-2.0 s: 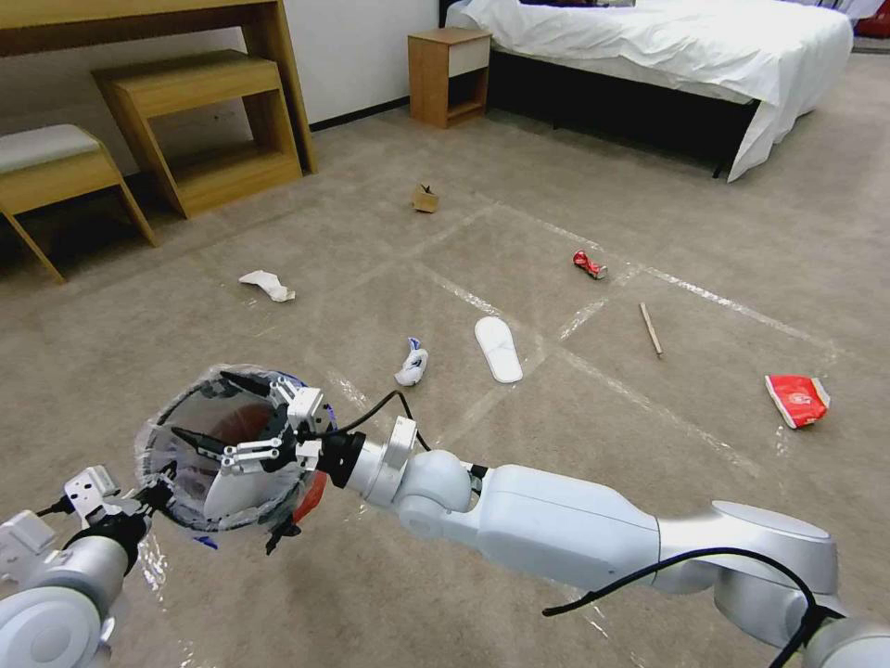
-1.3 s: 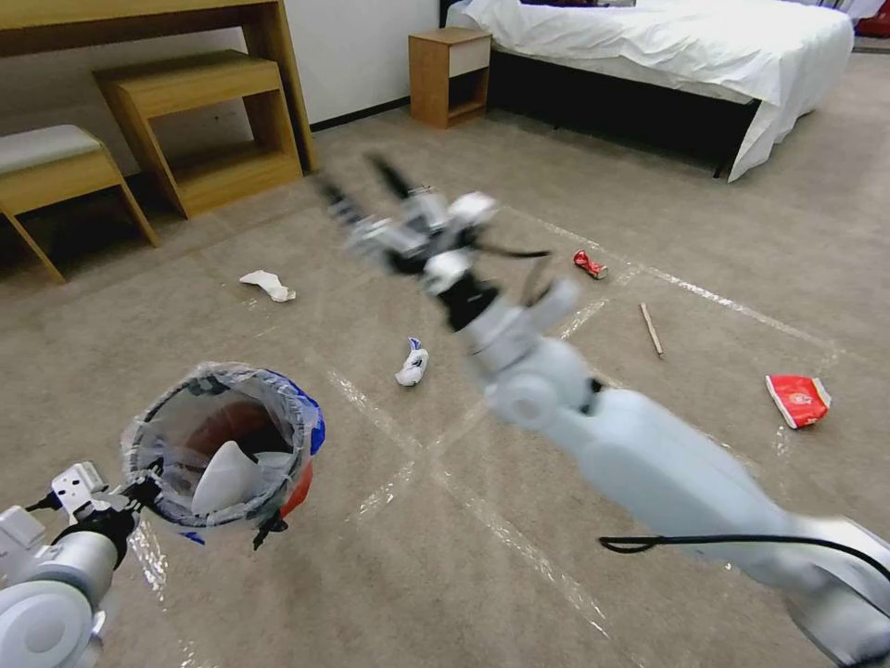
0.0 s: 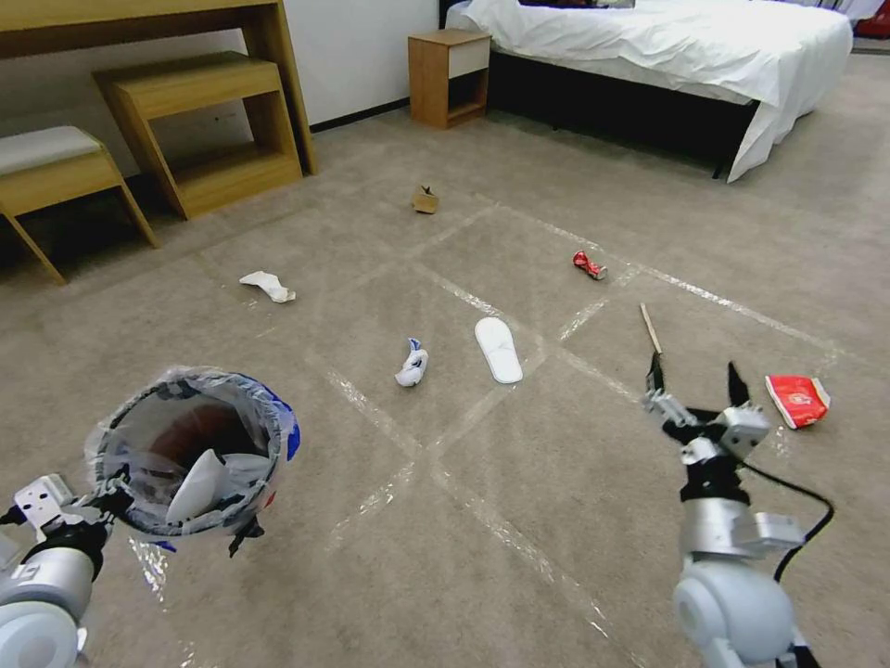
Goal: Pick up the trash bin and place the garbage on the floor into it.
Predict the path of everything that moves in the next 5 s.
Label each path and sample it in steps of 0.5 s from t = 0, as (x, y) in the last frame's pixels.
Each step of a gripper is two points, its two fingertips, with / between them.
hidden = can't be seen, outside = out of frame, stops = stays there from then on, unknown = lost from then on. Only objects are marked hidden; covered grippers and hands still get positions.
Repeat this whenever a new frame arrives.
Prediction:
white slipper: (498, 349) (498, 357) (501, 373) (504, 388) (505, 405) (506, 420) (508, 426) (510, 434) (510, 434) (512, 452) (513, 456)
crumpled white and blue plastic bag: (412, 363) (411, 371) (410, 389) (411, 406) (408, 425) (406, 441) (406, 447) (406, 456) (406, 456) (405, 476) (405, 480)
robot's right gripper: (731, 368)/(656, 357) (707, 384)/(634, 376) (697, 381)/(626, 374) (694, 379)/(623, 373) (688, 381)/(618, 375) (685, 380)/(615, 374) (683, 379)/(614, 373) (678, 381)/(610, 376) (669, 382)/(602, 377) (667, 379)/(600, 374) (656, 382)/(593, 374)

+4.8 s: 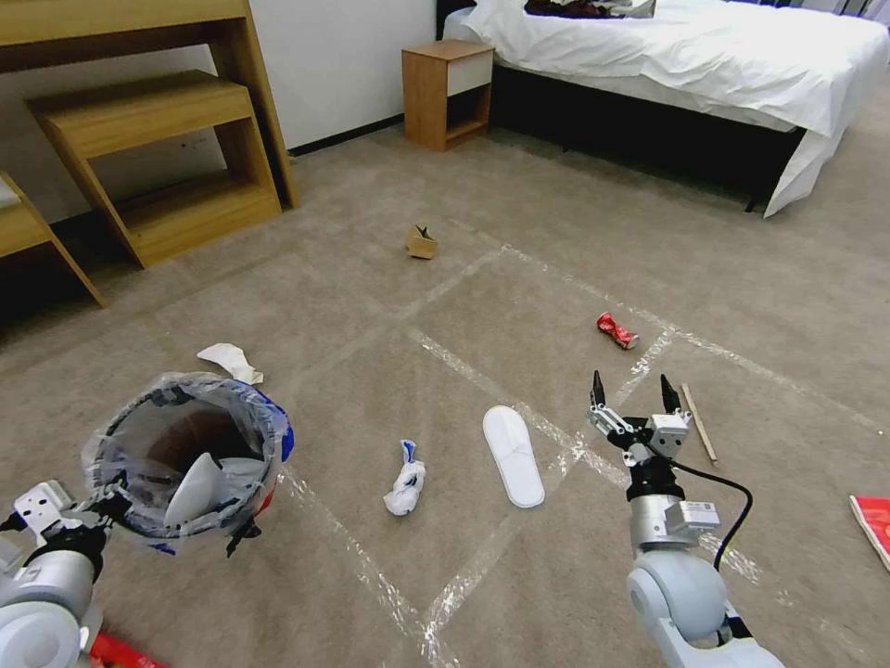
trash bin with plastic liner: (188, 456) (185, 458) (187, 461) (190, 464) (192, 466) (191, 466) (192, 466) (195, 465) (198, 466) stops
white slipper: (195, 490) (192, 491) (194, 494) (196, 496) (197, 498) (197, 498) (199, 498) (202, 497) (205, 498) (208, 499) (212, 500)
robot's left gripper: (122, 477)/(123, 476) (120, 479)/(121, 478) (136, 474)/(136, 473) (133, 482)/(133, 481) (126, 487)/(126, 486) (125, 487)/(126, 486) (127, 487)/(128, 486) (128, 486)/(129, 485) (134, 485)/(135, 485) (135, 487)/(136, 487) (142, 487)/(143, 486)
robot's right gripper: (663, 379)/(597, 374) (635, 382)/(579, 369) (609, 420)/(560, 404) (565, 447)/(519, 433) (547, 445)/(504, 435) (541, 444)/(500, 435) (535, 448)/(496, 440) (528, 449)/(504, 445) (515, 452)/(509, 451) (509, 452)/(509, 452) (513, 443)/(513, 443)

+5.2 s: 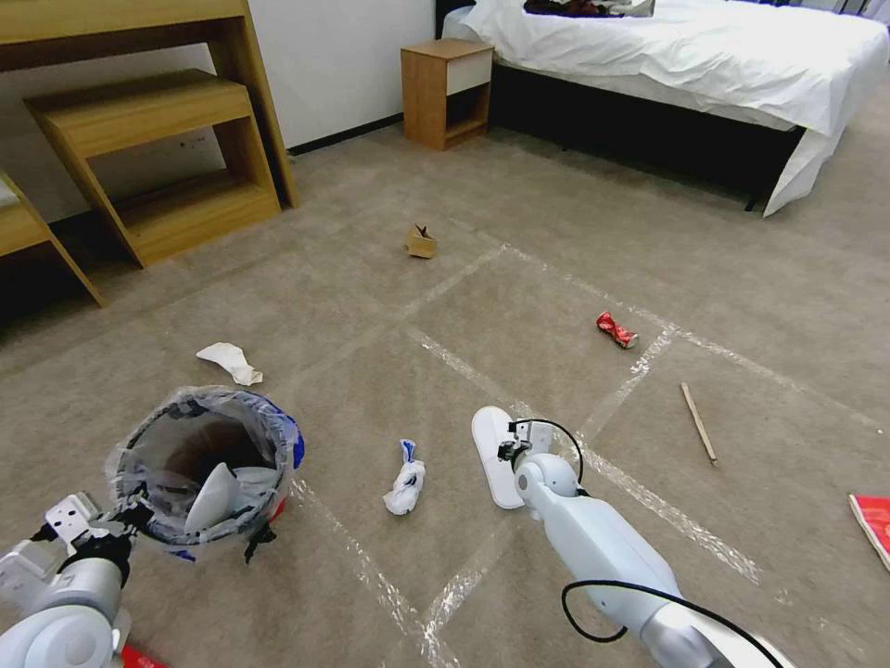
trash bin with plastic liner: (206, 468) (202, 468) (204, 470) (203, 472) (203, 472) (203, 473) (207, 467) (222, 460) (247, 461) (263, 463) (267, 461)
white slipper: (499, 456) (499, 456) (499, 456) (498, 456) (498, 456) (501, 453) (510, 424) (490, 330) (407, 253) (316, 247) (229, 280)
white slipper: (214, 500) (210, 501) (213, 502) (212, 504) (211, 504) (213, 504) (216, 498) (229, 492) (250, 492) (264, 491) (267, 489)
robot's left gripper: (144, 488)/(144, 488) (138, 489)/(139, 489) (142, 490)/(143, 490) (141, 493)/(142, 493) (140, 493)/(141, 493) (141, 494)/(142, 493) (144, 488)/(145, 488) (158, 476)/(158, 475) (185, 473)/(186, 472) (206, 470)/(206, 469) (205, 467)/(206, 467)
robot's right gripper: (511, 441)/(508, 440) (521, 437)/(496, 434) (525, 443)/(490, 438) (506, 441)/(487, 439) (500, 442)/(497, 442) (502, 437)/(502, 437) (510, 413)/(510, 413) (510, 321)/(510, 321) (429, 234)/(429, 234) (341, 251)/(341, 251) (244, 286)/(243, 286)

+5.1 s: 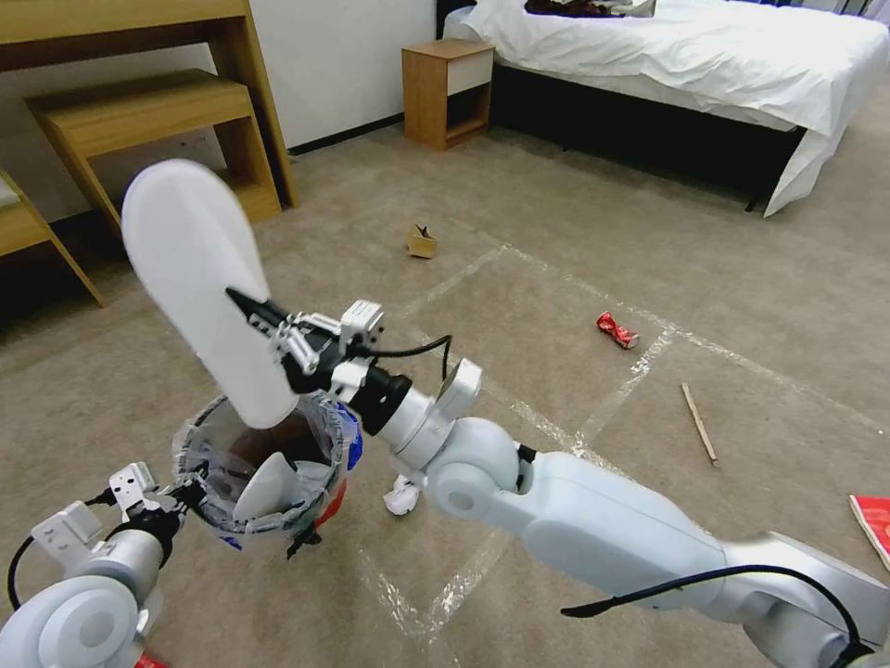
trash bin with plastic liner: (267, 461) (268, 461) (268, 462) (266, 458) (263, 455) (262, 454) (261, 453) (260, 453) (256, 454) (249, 456) (243, 454)
white slipper: (210, 288) (196, 334) (211, 349) (209, 360) (202, 381) (209, 398) (217, 415) (219, 424) (215, 426) (207, 427) (201, 424)
robot's left gripper: (206, 467)/(206, 466) (209, 465)/(210, 464) (208, 465)/(209, 465) (207, 463)/(208, 463) (204, 462)/(205, 462) (204, 462)/(204, 461) (201, 460)/(202, 459) (201, 461)/(202, 460) (198, 466)/(198, 465) (187, 464)/(187, 464) (180, 463)/(181, 462)
robot's right gripper: (232, 300)/(231, 300) (220, 337)/(220, 337) (229, 350)/(228, 350) (227, 362)/(227, 362) (221, 382)/(220, 382) (227, 385)/(224, 387) (243, 369)/(208, 399) (239, 369)/(218, 387) (249, 335)/(232, 347) (338, 238)/(310, 250) (469, 225)/(435, 232)

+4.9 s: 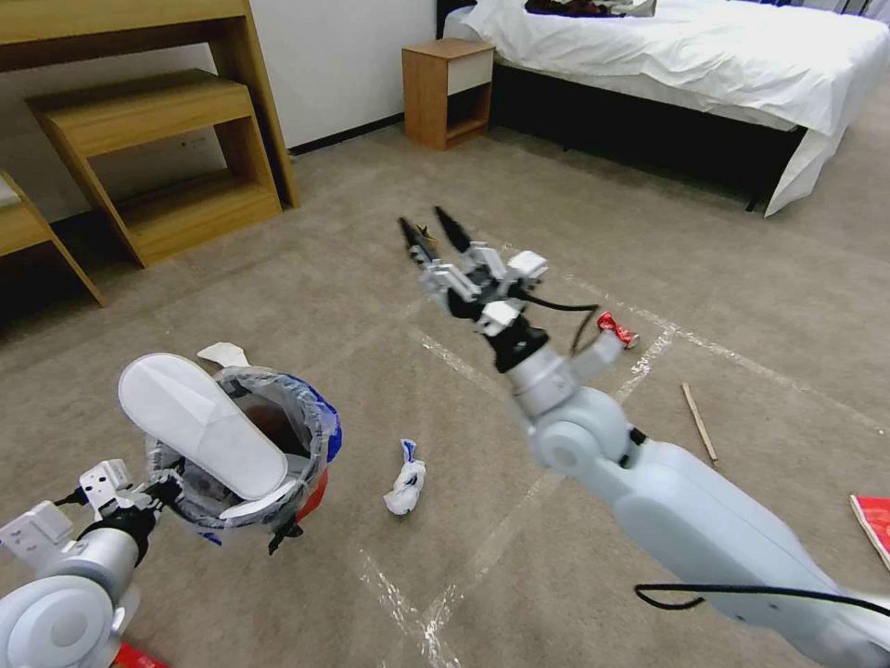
crumpled white and blue plastic bag: (405, 480) (405, 480) (405, 480) (405, 480) (405, 480) (405, 480) (405, 480) (405, 480) (405, 480) (403, 479) (410, 451)
robot's right gripper: (450, 214)/(414, 225) (497, 321)/(453, 311) (457, 420)/(408, 409) (456, 474)/(408, 466) (443, 489)/(397, 481) (431, 495)/(386, 488) (432, 489)/(389, 484) (421, 487)/(383, 483) (417, 490)/(390, 488) (403, 491)/(398, 490) (408, 461)/(407, 461)

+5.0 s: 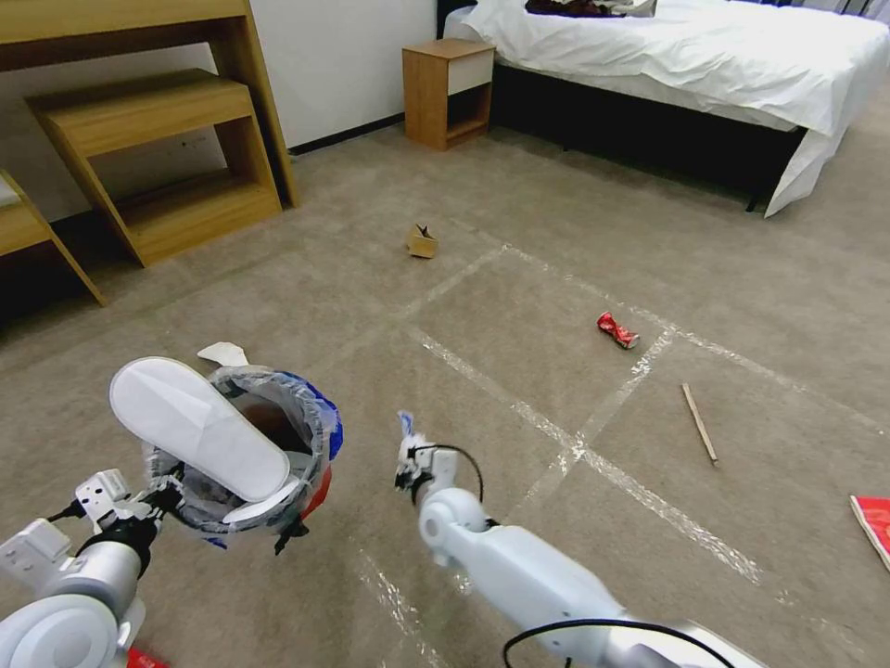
trash bin with plastic liner: (243, 454) (246, 450) (255, 448) stops
white slipper: (199, 427) (202, 423) (211, 421) (218, 421) (214, 419) (211, 415) (210, 415) (209, 416) (206, 421) (222, 431) (222, 433)
crumpled white and blue plastic bag: (410, 451) (425, 332) (385, 272) (298, 316) (252, 370) (232, 406) (244, 410) (251, 414) (250, 423) stops
robot's left gripper: (181, 468)/(182, 467) (184, 463)/(184, 462) (196, 459)/(197, 459) stops
robot's right gripper: (408, 461)/(407, 461) (422, 345)/(422, 345) (377, 284)/(377, 284) (300, 342)/(299, 342) (256, 405)/(256, 406) (239, 436)/(239, 436) (254, 439)/(253, 440) (263, 435)/(263, 435) (262, 448)/(262, 448) (261, 452)/(261, 452) (270, 439)/(243, 452)

